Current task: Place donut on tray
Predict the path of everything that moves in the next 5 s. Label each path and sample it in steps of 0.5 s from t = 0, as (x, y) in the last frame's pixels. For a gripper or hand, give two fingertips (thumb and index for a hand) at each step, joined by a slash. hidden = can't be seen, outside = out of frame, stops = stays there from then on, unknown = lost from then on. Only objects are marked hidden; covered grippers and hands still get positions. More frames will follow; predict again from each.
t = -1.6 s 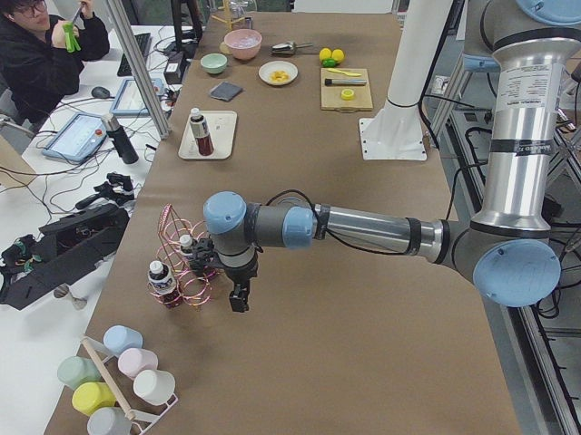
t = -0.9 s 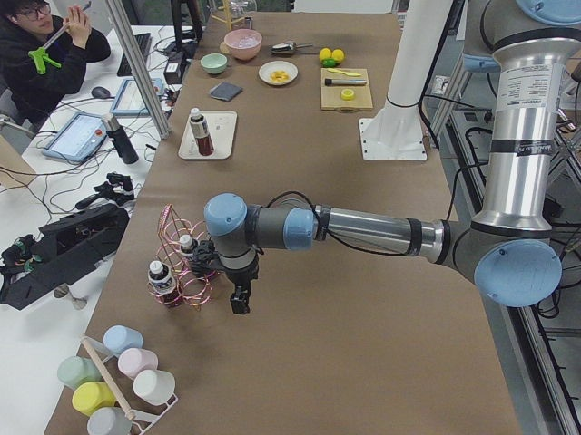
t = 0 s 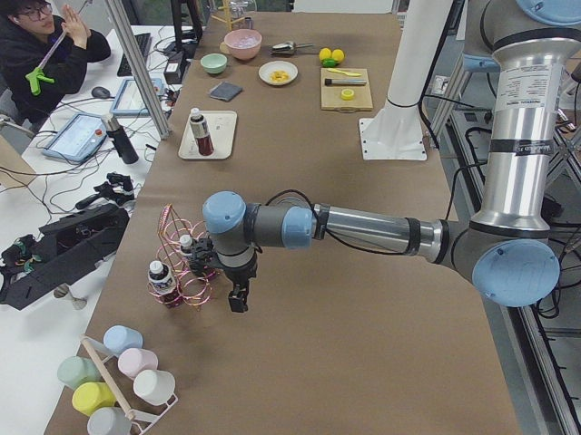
grabber stick with green handle: (54, 49) (49, 47) (44, 44) (42, 43) (46, 46) (50, 48) (53, 51) (56, 52) (56, 46) (56, 42) (56, 38)
right gripper: outside outside outside outside outside outside outside (280, 30)/(280, 26) (276, 48)/(276, 45) (277, 58)/(277, 55) (277, 64)/(277, 61)

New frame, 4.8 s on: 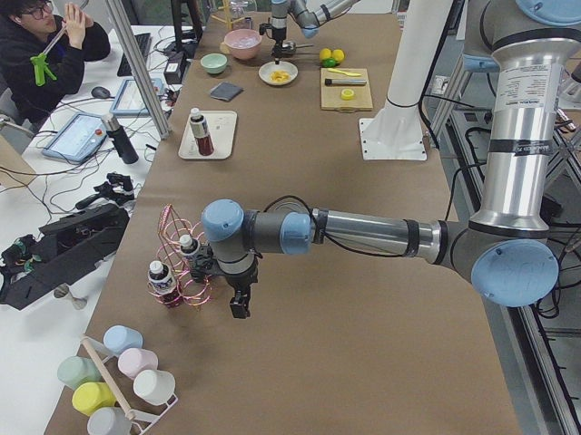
white plate: (278, 73) (277, 73) (277, 74) (273, 76) (260, 82) (248, 87) (233, 96) (216, 111) (212, 117) (207, 123) (207, 123)
yellow donut: (280, 75) (279, 76) (279, 77) (274, 80) (261, 86) (248, 92) (233, 101) (216, 116) (212, 122) (207, 127) (207, 128)
right gripper: (277, 64)/(277, 61) (278, 65)/(278, 61) (279, 65)/(279, 62) (276, 67)/(276, 64) (265, 72)/(265, 69) (253, 77)/(254, 74) (240, 85)/(241, 82) (224, 98)/(225, 95) (219, 102)/(220, 99) (213, 106)/(215, 103) (221, 91)/(223, 87)

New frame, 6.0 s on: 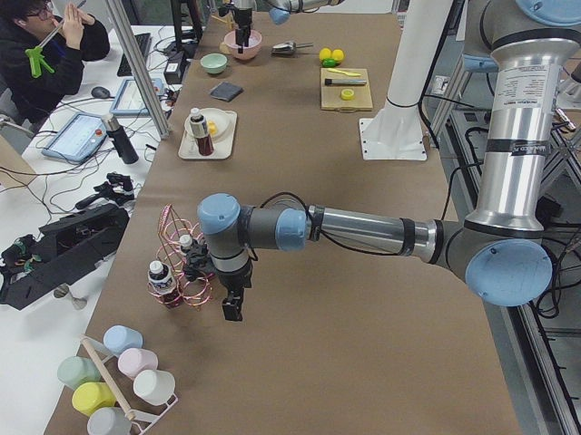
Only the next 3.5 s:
grabber stick with green handle: (53, 34) (54, 37) (56, 39) (60, 35) (71, 30) (82, 25) (71, 28) (59, 32)
right gripper: (241, 53)/(242, 50) (263, 36)/(264, 32) (283, 19)/(284, 17) (289, 14)/(290, 12) outside outside outside outside
hand on the left: (64, 17)/(69, 4) (65, 17)/(69, 4) (67, 17)/(71, 4) (71, 20)/(83, 12) (75, 30)/(87, 27) (80, 40)/(90, 42) (72, 43)/(82, 46) (64, 44)/(74, 48)
hand on the right: (79, 16)/(74, 10) (79, 17)/(74, 10) (78, 16)/(75, 10) (73, 8)/(76, 3) (80, 5)/(81, 1) (87, 3)/(87, 0) (74, 7)/(74, 3) (60, 12)/(60, 6)

